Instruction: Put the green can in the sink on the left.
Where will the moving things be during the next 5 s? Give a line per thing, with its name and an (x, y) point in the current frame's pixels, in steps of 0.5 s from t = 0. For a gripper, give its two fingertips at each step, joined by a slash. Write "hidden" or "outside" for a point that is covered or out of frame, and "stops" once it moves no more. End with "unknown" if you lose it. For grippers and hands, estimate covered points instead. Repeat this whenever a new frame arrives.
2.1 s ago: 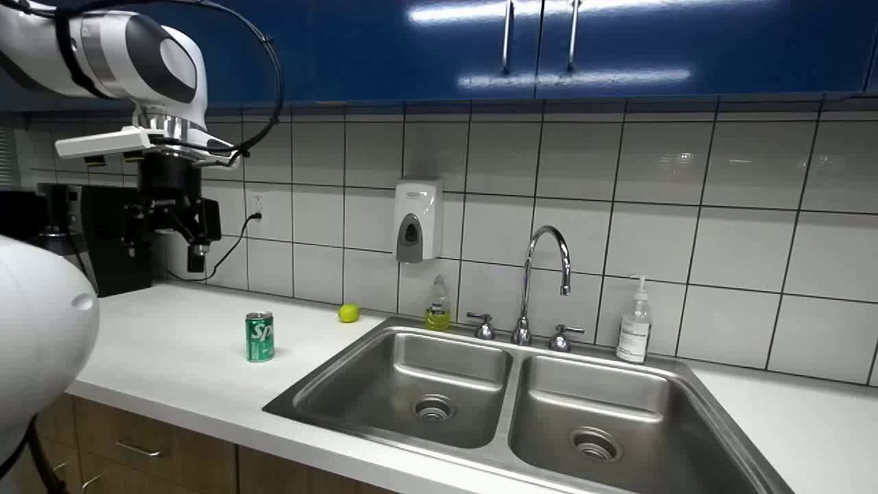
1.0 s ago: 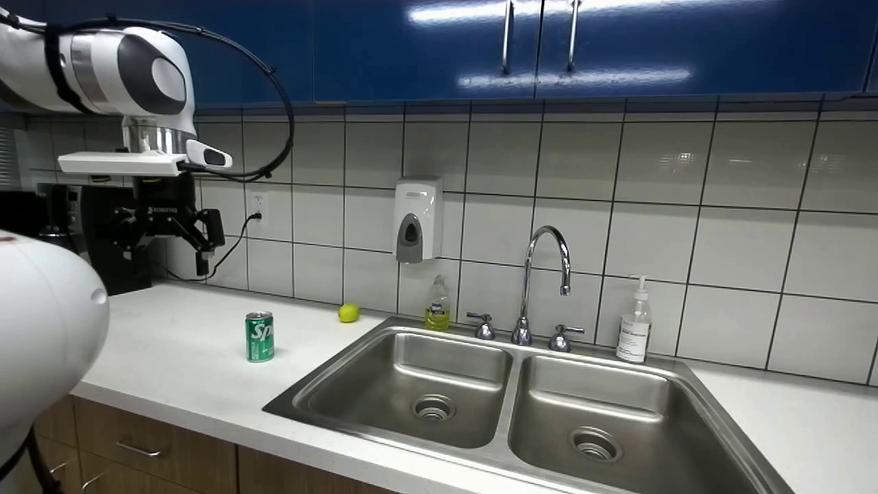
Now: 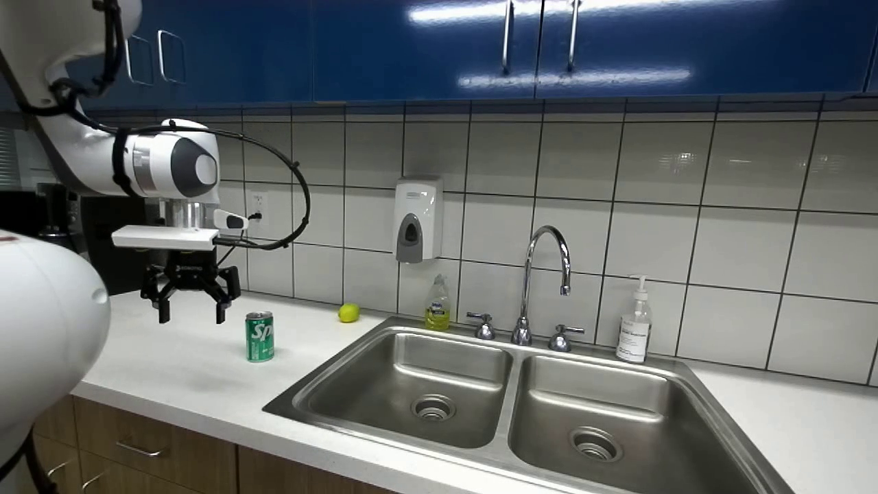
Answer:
green soda can: (259, 336) (259, 336) (259, 336) (259, 336) (259, 336) (259, 336) (259, 336) (262, 336) (264, 336) (263, 328) (262, 318)
gripper: (220, 321)/(167, 321) (237, 330)/(187, 331) (256, 330)/(211, 330) (267, 328)/(225, 327) (275, 326)/(235, 325) (280, 327)/(240, 327) (285, 329)/(246, 328) (283, 331)/(248, 331) (278, 334)/(252, 334) (275, 327)/(249, 326) (276, 317)/(251, 317)

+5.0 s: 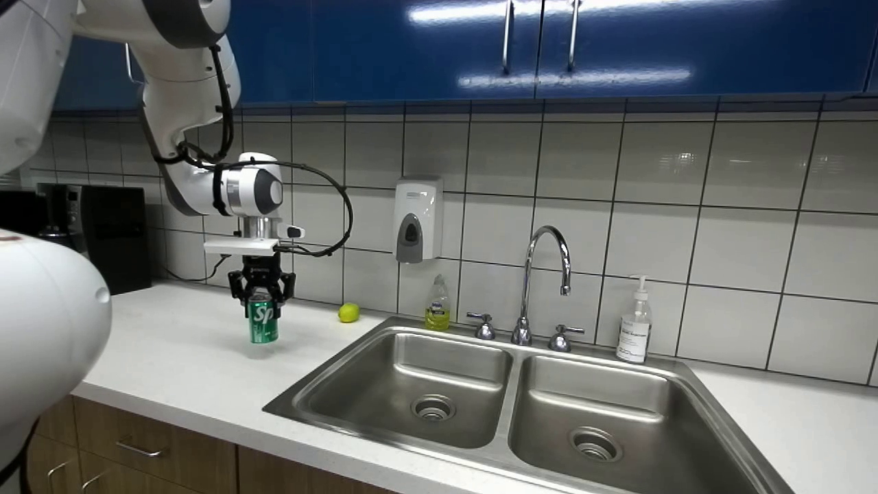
green soda can: (262, 318) (285, 324) (311, 331) (345, 342) (375, 355) (395, 374) (401, 398) (401, 412) stops
gripper: (276, 317)/(251, 317) (298, 323)/(273, 322) (324, 330)/(301, 327) (357, 343)/(335, 338) (389, 355)/(368, 349) (409, 373)/(388, 366) (413, 397)/(393, 388) (410, 418)/(391, 408) (411, 419)/(392, 409) (410, 421)/(391, 412) (416, 417)/(388, 403)

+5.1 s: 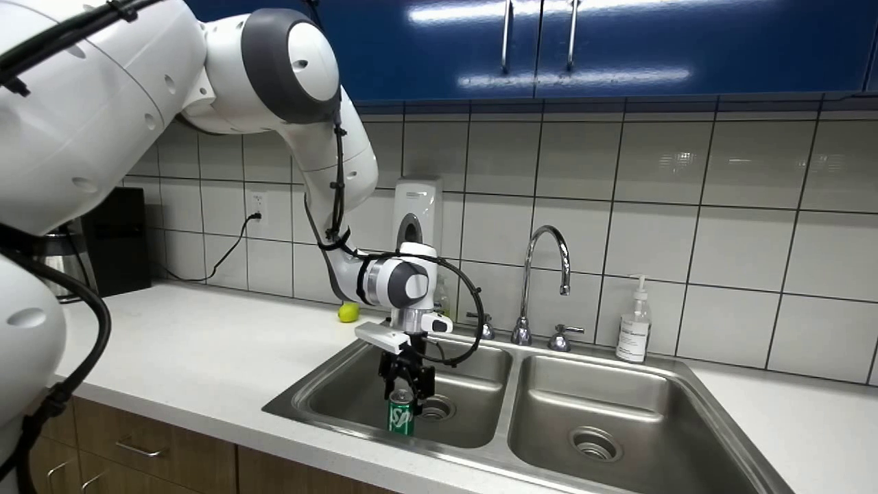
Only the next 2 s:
gripper: (417, 415)/(388, 401) (421, 383)/(393, 371) (408, 366)/(375, 358) (374, 364)/(340, 356) (326, 367)/(290, 358)

